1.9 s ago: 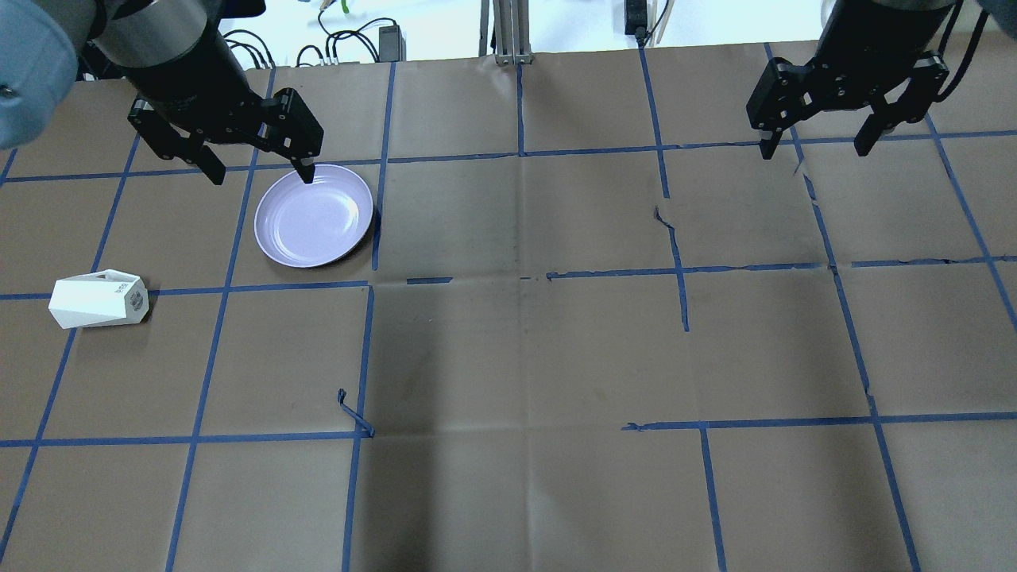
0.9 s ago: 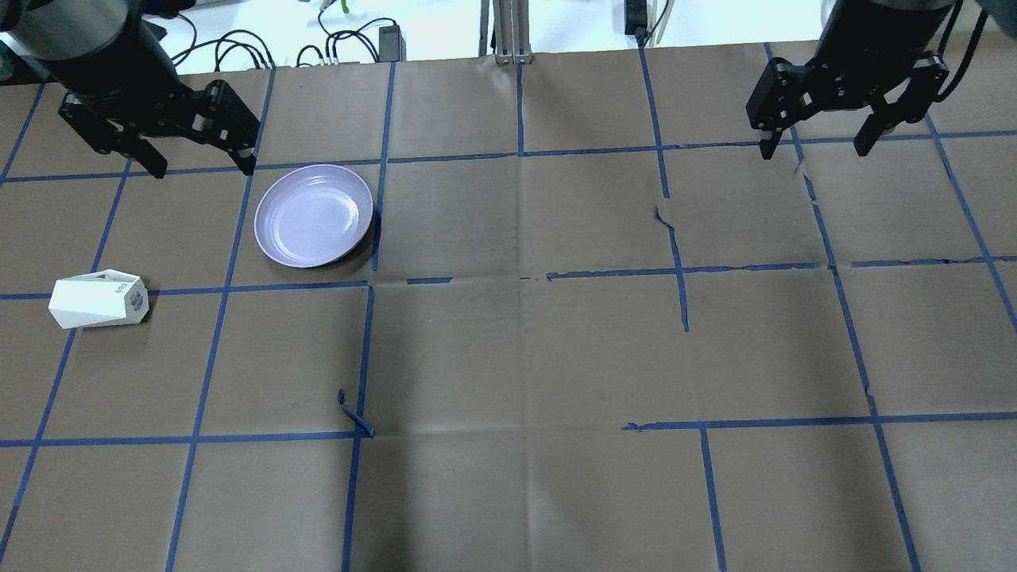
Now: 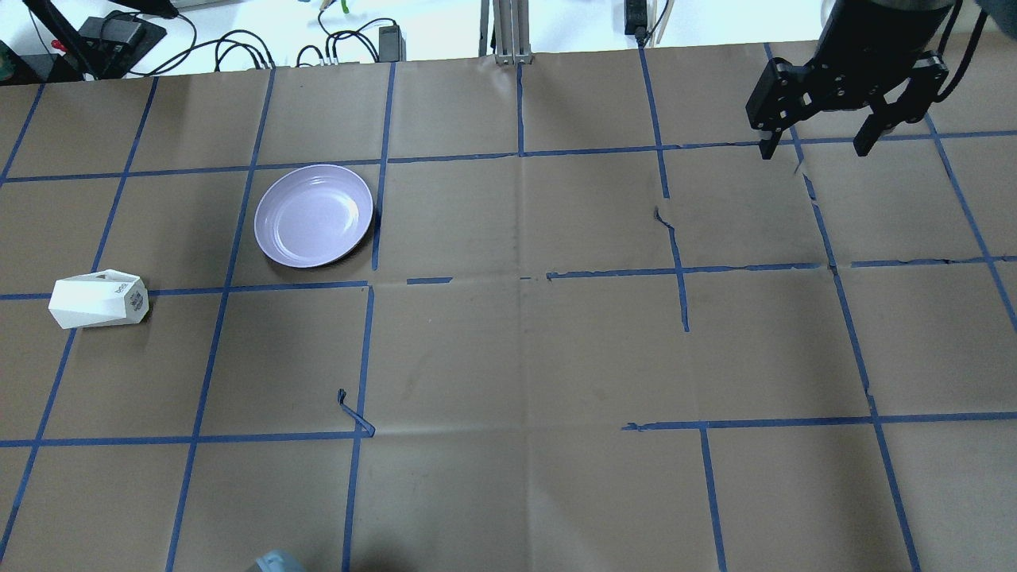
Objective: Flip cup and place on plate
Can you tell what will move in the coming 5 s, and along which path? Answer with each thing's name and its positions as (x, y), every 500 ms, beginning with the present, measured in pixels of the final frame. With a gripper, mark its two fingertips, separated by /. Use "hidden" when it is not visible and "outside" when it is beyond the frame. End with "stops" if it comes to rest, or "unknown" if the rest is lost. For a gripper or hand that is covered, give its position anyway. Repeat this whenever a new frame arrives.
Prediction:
white faceted cup: (99, 299) (99, 299) (99, 299) (99, 299) (99, 299) (99, 299) (96, 295) (91, 286) (86, 277) (116, 236) (157, 216)
robot's left gripper: outside outside outside outside/(13, 274) (22, 293)/(43, 285) (54, 294)/(66, 284) (79, 290)/(85, 280) (82, 286)/(84, 281) (71, 266)/(71, 265) (92, 222)/(93, 221) (189, 180)/(191, 180)

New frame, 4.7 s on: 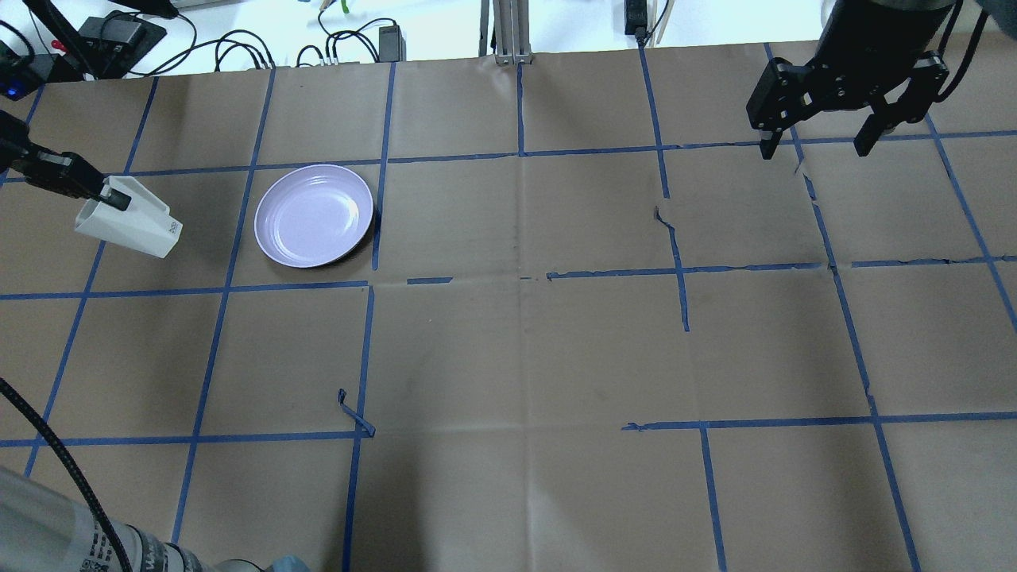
white faceted cup: (129, 218) (179, 214) (229, 211) (279, 207) (290, 211) (296, 214) stops
robot's left gripper: (127, 206)/(129, 205) (227, 169)/(230, 169) (282, 177)/(285, 178) (305, 194)/(307, 195) (308, 201)/(310, 202) (307, 200)/(313, 203) (285, 183)/(319, 195) (245, 166)/(307, 174) (247, 168)/(322, 166) (259, 159)/(336, 156) (257, 159)/(335, 156)

